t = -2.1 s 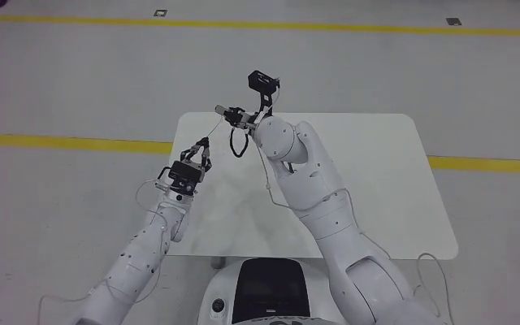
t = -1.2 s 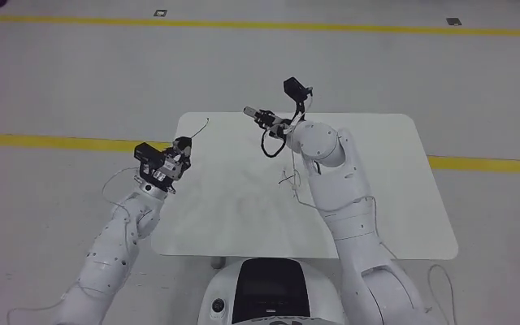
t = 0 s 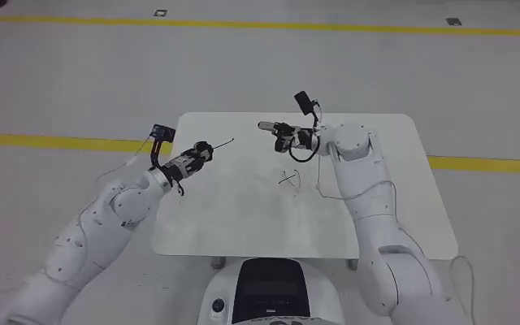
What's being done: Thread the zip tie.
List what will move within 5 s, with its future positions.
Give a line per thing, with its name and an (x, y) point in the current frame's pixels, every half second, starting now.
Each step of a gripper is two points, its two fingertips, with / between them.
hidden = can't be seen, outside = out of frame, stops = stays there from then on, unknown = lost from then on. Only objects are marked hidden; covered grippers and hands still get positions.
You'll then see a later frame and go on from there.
black zip tie: (223, 145) (221, 151) (227, 156) (236, 162) (236, 168) (236, 165) (236, 160) stops
robot's left gripper: (211, 148)/(212, 148) (211, 153)/(211, 153) (222, 160)/(222, 160) (224, 163)/(224, 163) (222, 170)/(222, 170) (220, 161)/(220, 161) (223, 163)/(223, 163) stops
robot's right gripper: (258, 123)/(277, 143) (257, 121)/(273, 143) (260, 132)/(270, 154) (259, 136)/(268, 156) (260, 140)/(263, 162) (263, 141)/(261, 166) (264, 140)/(258, 167) (257, 146)/(253, 162) (254, 151)/(252, 159) (251, 156)/(249, 162) (250, 160)/(250, 161)

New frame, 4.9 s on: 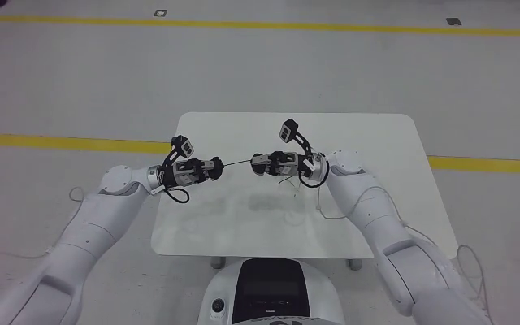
black zip tie: (237, 162) (246, 160) (255, 157) (262, 154) (279, 167) (289, 165) (295, 164) (286, 168) (276, 172) (268, 174) (262, 173)
robot's left gripper: (223, 165)/(223, 165) (223, 165)/(223, 165) (223, 177)/(213, 153) (222, 178)/(211, 152) (222, 178)/(211, 152) (222, 178)/(211, 152) (222, 178)/(211, 152) (228, 188)/(226, 168) (236, 190)/(237, 172) (253, 189)/(250, 168) (259, 192)/(253, 169)
robot's right gripper: (250, 160)/(250, 161) (251, 160)/(250, 161) (266, 153)/(266, 153) (274, 151)/(273, 152) (288, 164)/(288, 164) (291, 162)/(291, 163) (312, 161)/(311, 162) (306, 163)/(306, 164) (296, 169)/(296, 169) (282, 171)/(282, 172) (274, 170)/(273, 170)

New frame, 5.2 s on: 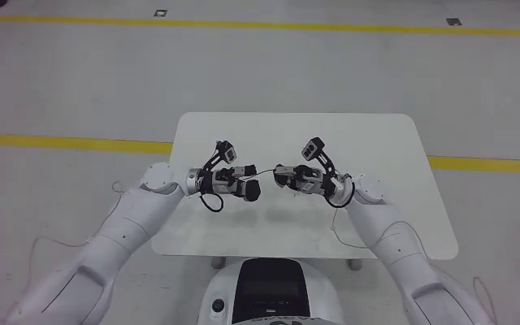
black zip tie: (260, 172) (256, 175) (255, 179) (253, 181) (252, 182) (251, 184) (251, 183) (247, 178) (242, 173) stops
robot's left gripper: (259, 192)/(253, 169) (262, 194)/(253, 169) (264, 190)/(257, 173) (264, 186)/(262, 178) (263, 183)/(263, 180) (264, 183)/(263, 181) (263, 183)/(263, 183) (257, 176)/(257, 176) (255, 170)/(255, 169) (250, 175)/(250, 175) (255, 175)/(255, 175)
robot's right gripper: (273, 170)/(273, 170) (268, 173)/(268, 174) (266, 178)/(266, 179) (267, 180)/(267, 181) (265, 183)/(265, 184) (264, 184)/(264, 184) (261, 184)/(261, 185) (282, 160)/(272, 182) (287, 157)/(274, 186) stops

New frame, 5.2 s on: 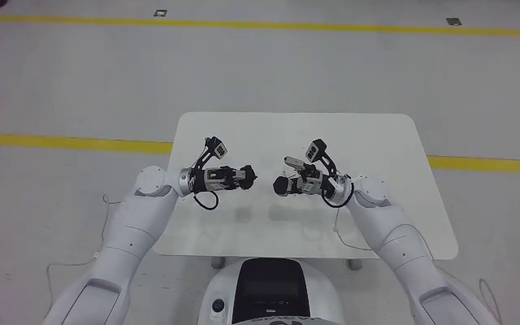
black zip tie: (244, 176) (244, 176) (253, 186) stops
robot's left gripper: (255, 175)/(255, 175) (255, 175)/(255, 175) (267, 187)/(267, 187) stops
robot's right gripper: (287, 157)/(274, 186) (287, 157)/(274, 186) (287, 157)/(274, 186) (287, 157)/(274, 186) (287, 157)/(274, 186) (290, 157)/(283, 183) (287, 163)/(296, 181) (277, 162)/(301, 166) (274, 161)/(304, 158) (281, 165)/(316, 147) (285, 173)/(318, 148)

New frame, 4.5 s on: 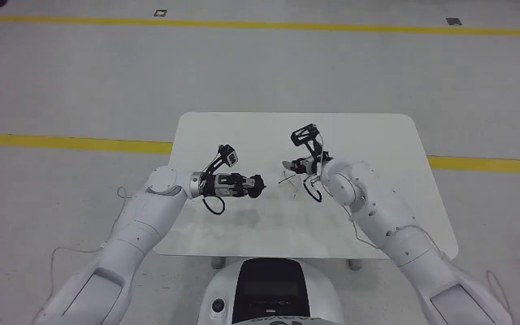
robot's right gripper: (281, 165)/(316, 147) (285, 173)/(318, 148) (284, 180)/(312, 149) (287, 181)/(311, 148) (293, 177)/(306, 157) (290, 184)/(301, 162) (285, 186)/(294, 166) (285, 184)/(292, 168) (285, 182)/(294, 161) (283, 188)/(290, 169) (286, 189)/(291, 174)

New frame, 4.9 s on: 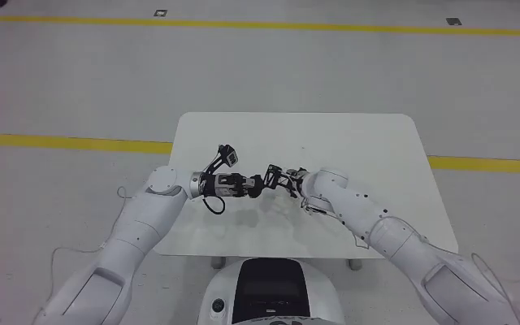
robot's right gripper: (286, 189)/(292, 173) (286, 189)/(291, 175) (284, 189)/(288, 176) (282, 187)/(285, 176) (280, 186)/(283, 178) (281, 180)/(281, 180) (282, 179)/(283, 178) (284, 187)/(288, 175) (287, 186)/(290, 180) stops

